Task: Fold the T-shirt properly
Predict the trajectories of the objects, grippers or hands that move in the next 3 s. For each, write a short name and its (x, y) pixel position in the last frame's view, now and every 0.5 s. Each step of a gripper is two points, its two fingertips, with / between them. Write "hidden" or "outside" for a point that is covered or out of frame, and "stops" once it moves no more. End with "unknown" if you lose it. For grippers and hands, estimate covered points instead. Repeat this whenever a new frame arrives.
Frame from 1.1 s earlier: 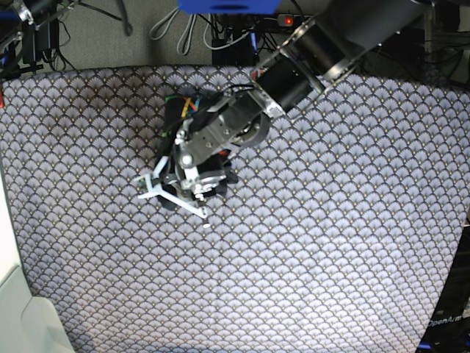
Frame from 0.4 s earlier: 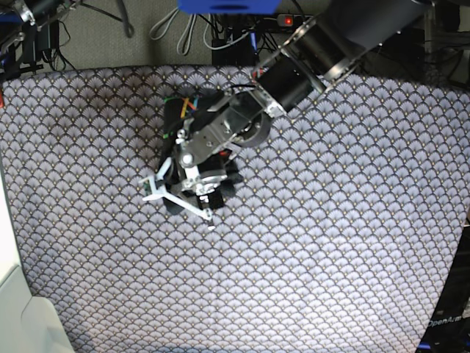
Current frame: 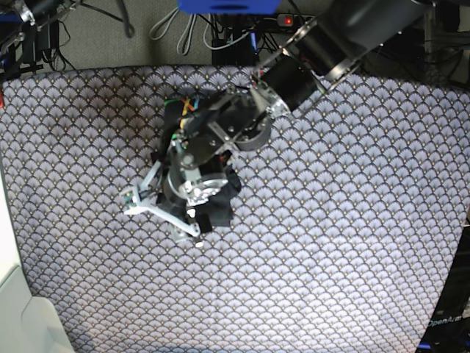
robot's left gripper: (183, 224)/(171, 187) (260, 241)/(242, 224) (380, 178)/(379, 177) (397, 62)/(396, 62) outside outside (320, 17)/(319, 17)
robot's right gripper: outside outside outside outside outside outside (141, 4)/(140, 4)

